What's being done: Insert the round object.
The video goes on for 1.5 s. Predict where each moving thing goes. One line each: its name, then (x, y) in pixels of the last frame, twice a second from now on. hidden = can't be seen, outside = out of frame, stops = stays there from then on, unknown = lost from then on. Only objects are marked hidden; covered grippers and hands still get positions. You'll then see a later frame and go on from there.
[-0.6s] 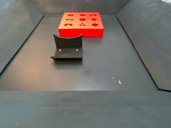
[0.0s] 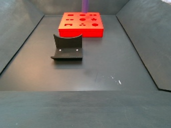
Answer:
purple cylindrical peg: (85, 6) (82, 10) (81, 10) (84, 10)

